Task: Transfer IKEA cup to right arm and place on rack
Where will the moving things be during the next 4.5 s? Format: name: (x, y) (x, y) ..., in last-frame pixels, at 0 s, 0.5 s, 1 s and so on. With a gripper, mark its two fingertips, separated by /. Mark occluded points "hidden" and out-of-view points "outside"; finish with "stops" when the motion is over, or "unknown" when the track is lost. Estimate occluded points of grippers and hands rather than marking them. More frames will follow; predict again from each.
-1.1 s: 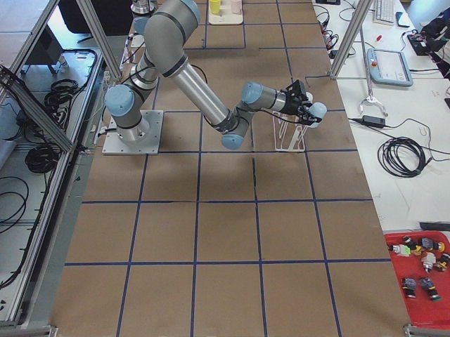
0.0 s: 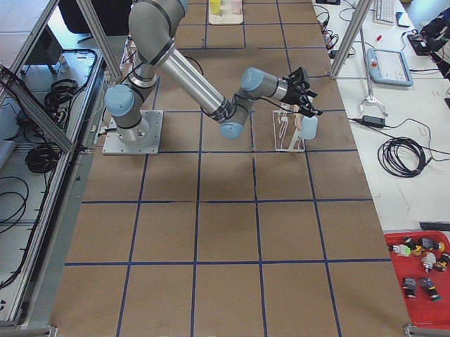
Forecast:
robot's right gripper: (317, 84)/(322, 101) (300, 62)/(304, 79) (274, 48)/(277, 65) (245, 47)/(244, 64) (233, 43)/(231, 58) (245, 42)/(243, 56) stops

